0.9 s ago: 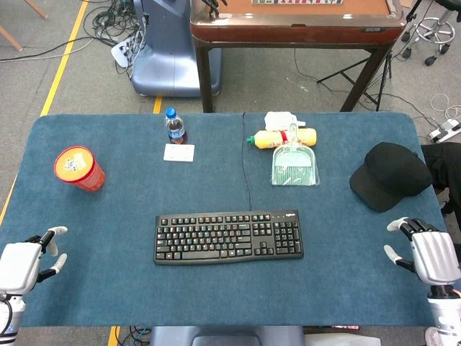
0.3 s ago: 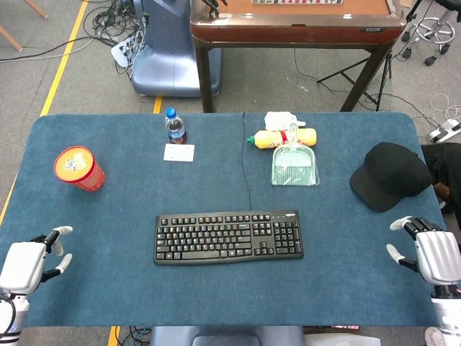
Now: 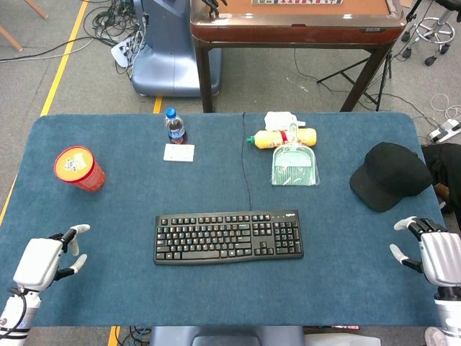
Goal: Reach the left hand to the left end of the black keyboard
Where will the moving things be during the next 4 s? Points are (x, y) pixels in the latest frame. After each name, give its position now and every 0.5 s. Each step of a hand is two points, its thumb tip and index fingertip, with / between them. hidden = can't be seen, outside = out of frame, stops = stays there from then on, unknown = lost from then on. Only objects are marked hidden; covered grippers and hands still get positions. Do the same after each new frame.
left robot hand: (85, 256)/(89, 227) (125, 266)/(139, 231) (151, 270)/(169, 249) (158, 267)/(174, 248) (157, 264)/(172, 247) (151, 263)/(165, 246) (148, 266)/(162, 249) (148, 266)/(162, 250) (136, 260)/(150, 236)

